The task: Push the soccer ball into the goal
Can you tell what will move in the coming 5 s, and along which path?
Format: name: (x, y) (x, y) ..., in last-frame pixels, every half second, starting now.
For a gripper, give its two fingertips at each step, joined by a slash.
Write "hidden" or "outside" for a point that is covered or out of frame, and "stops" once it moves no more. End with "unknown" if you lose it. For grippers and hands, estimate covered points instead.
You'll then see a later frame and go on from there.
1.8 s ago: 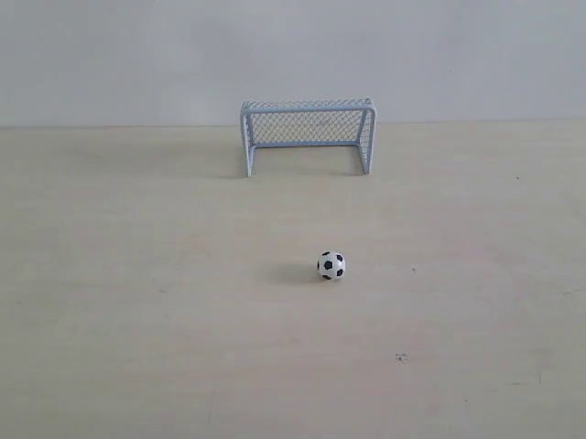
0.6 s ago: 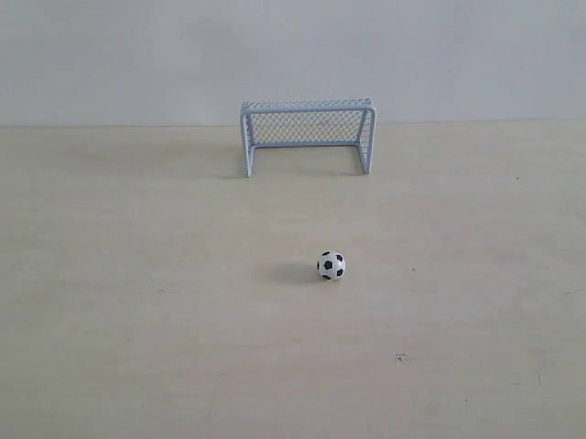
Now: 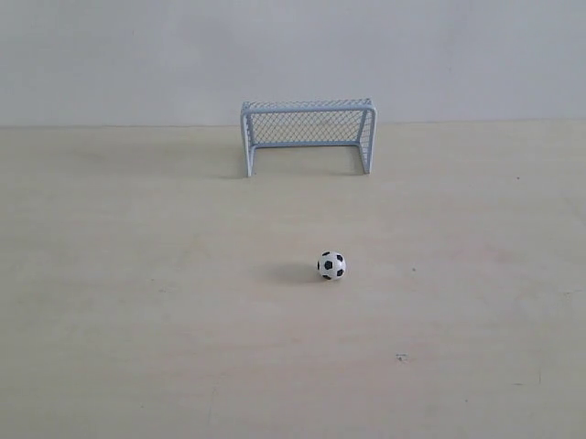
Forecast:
small black-and-white soccer ball: (331, 265) (331, 265) (331, 265) (331, 265) (331, 265) (331, 265) (331, 264) (306, 191) (289, 223) (270, 309) hidden
black robot gripper: outside outside (534, 79)/(560, 86) (439, 208)/(415, 191) (397, 280)/(360, 258) (375, 325)/(337, 304) (375, 314)/(341, 288) (374, 282)/(351, 243) (411, 338)/(392, 279) (370, 344)/(378, 289) outside

